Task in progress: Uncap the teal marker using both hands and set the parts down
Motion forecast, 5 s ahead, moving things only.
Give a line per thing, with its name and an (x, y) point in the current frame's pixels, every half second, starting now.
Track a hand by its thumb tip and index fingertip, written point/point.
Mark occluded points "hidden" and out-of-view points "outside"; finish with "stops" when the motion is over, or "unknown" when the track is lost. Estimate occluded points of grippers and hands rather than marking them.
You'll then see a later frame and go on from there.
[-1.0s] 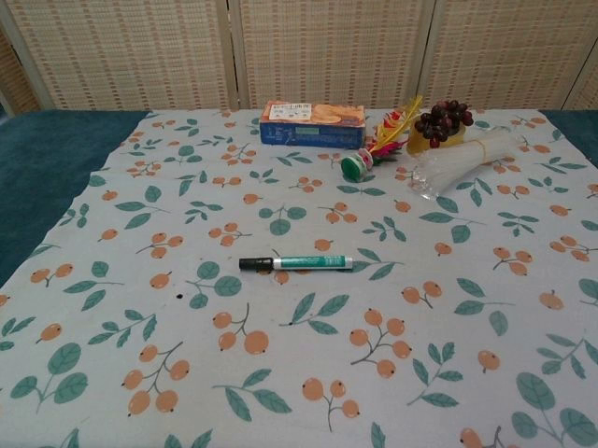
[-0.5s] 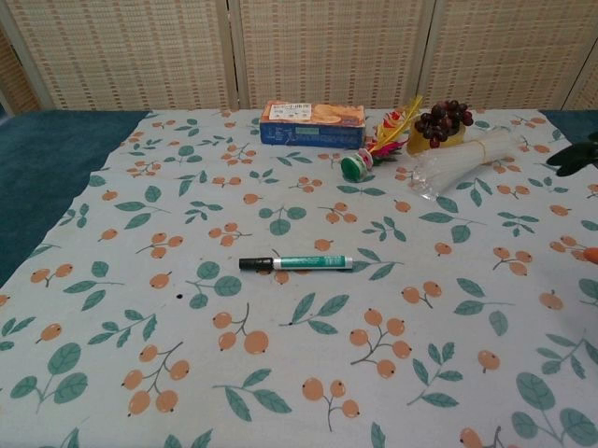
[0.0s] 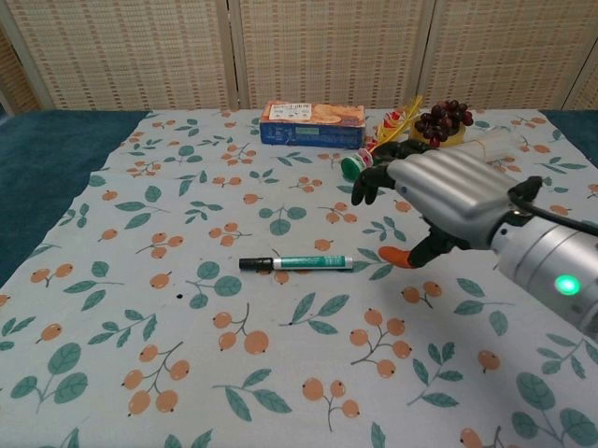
teal marker body: (306, 263) (306, 263) (306, 263) (307, 266) (306, 242) (310, 162) (293, 129) (268, 142) (248, 149) (239, 148) (234, 150)
black marker cap: (256, 264) (256, 264) (256, 264) (260, 273) (251, 239) (267, 129) (249, 87) (228, 97) (206, 105) (197, 105) (193, 106)
left robot hand: outside outside outside outside outside outside (85, 71)/(115, 59) (164, 99)/(188, 83) (189, 117)/(210, 98) (191, 116)/(203, 100) (192, 117)/(201, 104)
right robot hand: (380, 251)/(355, 203) (327, 273)/(309, 241) (317, 274)/(306, 256) (318, 273)/(310, 258) (315, 252)/(308, 233) (316, 180)/(318, 160) (300, 147)/(304, 129) (275, 162)/(279, 143) (252, 171)/(258, 154) (246, 171)/(251, 154) (240, 174)/(246, 156)

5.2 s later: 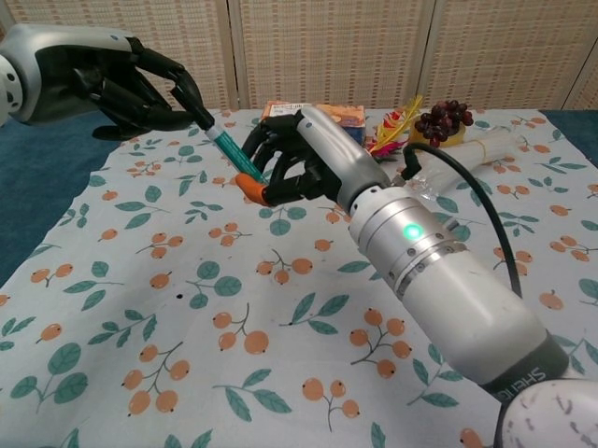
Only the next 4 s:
teal marker body: (233, 152) (233, 151) (249, 158) (277, 206) (305, 259) (326, 261) (343, 261) (353, 258) (353, 258)
black marker cap: (192, 107) (196, 101) (214, 110) (236, 185) (257, 272) (267, 273) (272, 272) stops
left robot hand: (192, 118)/(201, 105) (183, 100)/(193, 94) (176, 69)/(183, 75) (157, 113)/(175, 113) (139, 167)/(171, 161) (135, 194)/(168, 180) (130, 212)/(167, 185) (118, 202)/(160, 161) outside
right robot hand: (237, 176)/(244, 158) (236, 178)/(242, 158) (252, 184)/(259, 162) (286, 222)/(284, 204) (320, 266)/(310, 252) (341, 266)/(330, 252) (366, 267)/(347, 243) (445, 261)/(398, 189) (591, 237)/(553, 134)

